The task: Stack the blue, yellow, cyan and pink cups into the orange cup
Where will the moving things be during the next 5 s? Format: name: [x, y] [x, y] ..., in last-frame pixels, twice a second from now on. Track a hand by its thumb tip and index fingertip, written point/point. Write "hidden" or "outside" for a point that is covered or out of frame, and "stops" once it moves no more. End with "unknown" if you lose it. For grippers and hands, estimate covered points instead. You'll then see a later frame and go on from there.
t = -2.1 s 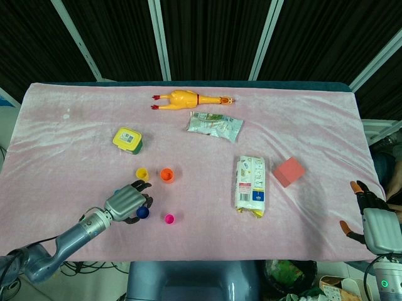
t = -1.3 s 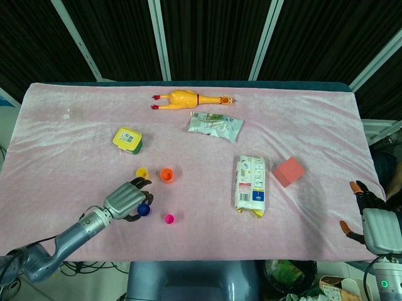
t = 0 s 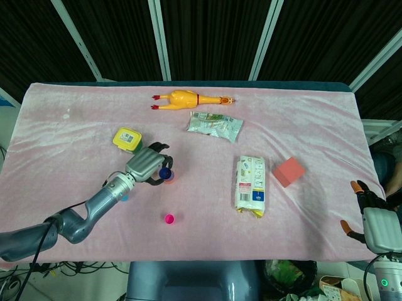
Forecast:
yellow cup: hidden hidden [143, 174] [143, 174] [143, 174] [143, 171] [147, 166] [161, 168] [166, 171] stops
left robot hand: [163, 180]/[170, 168] [157, 184]/[175, 151] [139, 183]/[154, 154] [136, 186]/[148, 162] [140, 184]/[150, 166] [142, 178]/[148, 164] [147, 172]/[150, 160] [161, 174]/[165, 162] [164, 177]/[170, 163] [158, 180]/[172, 156] [120, 196]/[134, 172]

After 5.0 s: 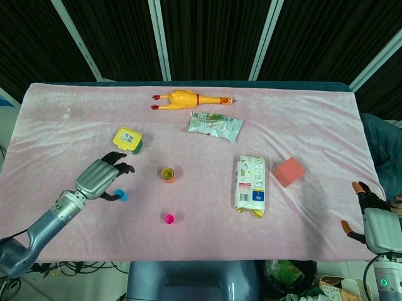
cyan cup: [121, 195] [121, 195] [120, 195] [120, 194] [129, 180] [146, 164] [163, 168] [166, 171] stops
left robot hand: [120, 196]/[134, 172] [112, 208]/[125, 185] [118, 208]/[128, 188] [119, 202]/[125, 189] [128, 187]/[132, 175] [146, 171]/[149, 159] [162, 174]/[166, 162] [165, 176]/[169, 166] [160, 188]/[172, 165] [155, 206]/[170, 183] [157, 221]/[175, 202]

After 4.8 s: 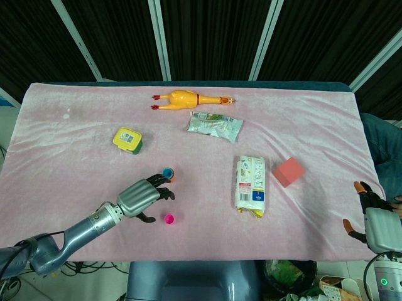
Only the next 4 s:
pink cup: [170, 219] [170, 219] [171, 218] [171, 212] [166, 189] [162, 171] [165, 169] [167, 172] [168, 173]
left robot hand: [155, 219]/[173, 199] [160, 224]/[178, 206] [165, 223]/[178, 211] [167, 216]/[175, 208] [162, 193]/[169, 184] [159, 175]/[164, 166] [161, 173]/[166, 163] [158, 181]/[172, 149] [129, 185]/[144, 146]

